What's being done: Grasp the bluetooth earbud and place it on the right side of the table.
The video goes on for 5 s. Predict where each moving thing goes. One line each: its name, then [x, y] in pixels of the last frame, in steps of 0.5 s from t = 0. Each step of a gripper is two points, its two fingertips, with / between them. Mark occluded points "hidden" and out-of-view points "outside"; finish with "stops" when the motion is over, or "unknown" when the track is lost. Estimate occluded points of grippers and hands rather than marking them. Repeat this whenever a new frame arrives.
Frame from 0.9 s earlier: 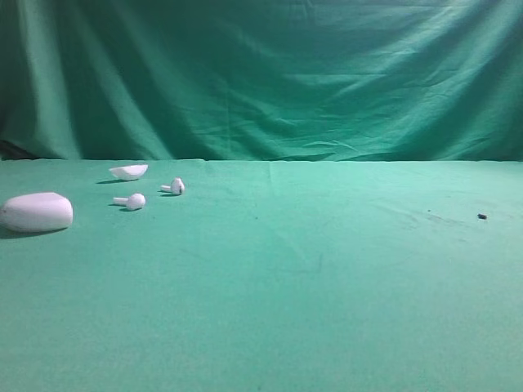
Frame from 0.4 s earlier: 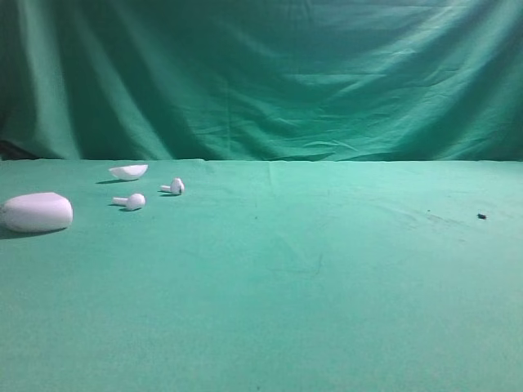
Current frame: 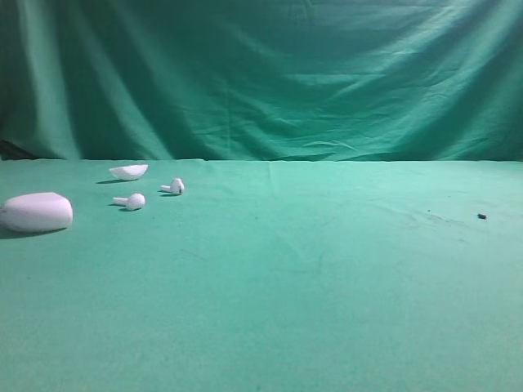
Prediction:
white bluetooth earbud: [174, 187] [174, 187] [174, 187] [174, 187] [174, 187] [174, 187] [174, 187] [176, 186] [217, 105] [386, 33] hidden
black two-finger gripper: outside outside outside outside [185, 129]/[226, 128] [167, 165]/[213, 161] [158, 190]/[205, 185] [167, 191]/[190, 188] [212, 107]/[225, 105] [381, 35]/[399, 30] outside

